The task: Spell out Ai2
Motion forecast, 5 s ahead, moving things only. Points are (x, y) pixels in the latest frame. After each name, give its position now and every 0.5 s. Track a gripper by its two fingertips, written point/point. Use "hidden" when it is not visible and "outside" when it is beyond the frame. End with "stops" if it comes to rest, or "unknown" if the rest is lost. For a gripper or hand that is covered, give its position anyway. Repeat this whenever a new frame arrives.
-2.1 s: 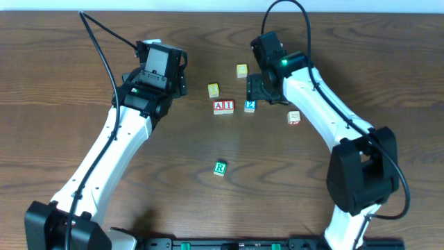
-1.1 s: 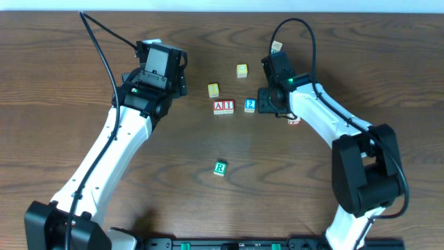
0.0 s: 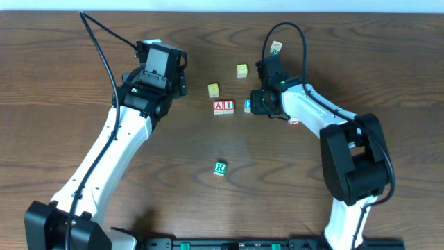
blue number 2 block: (249, 106) (245, 105) (241, 106) stops
robot's right gripper: (257, 105)/(266, 105) (252, 102)/(262, 103) (247, 103)/(257, 103) (245, 103)/(255, 103) (244, 103)/(256, 104) (280, 86)/(280, 86) (290, 92)/(327, 94) (315, 121)/(351, 122) (303, 134)/(342, 124) (309, 136)/(351, 128) (322, 134)/(367, 131)

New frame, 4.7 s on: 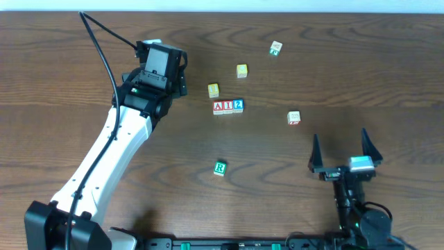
robot's left gripper: (136, 79)/(172, 76) (136, 79)/(172, 76) (136, 79)/(172, 76) (97, 79)/(139, 68) (79, 144)/(112, 127) (79, 144)/(108, 130) (102, 145)/(135, 136) (95, 148)/(125, 136) (101, 147)/(130, 136) (98, 145)/(133, 138) (99, 145)/(134, 138)
robot's right gripper: (316, 135)/(359, 129) (318, 138)/(359, 136) (314, 142)/(354, 139) stops

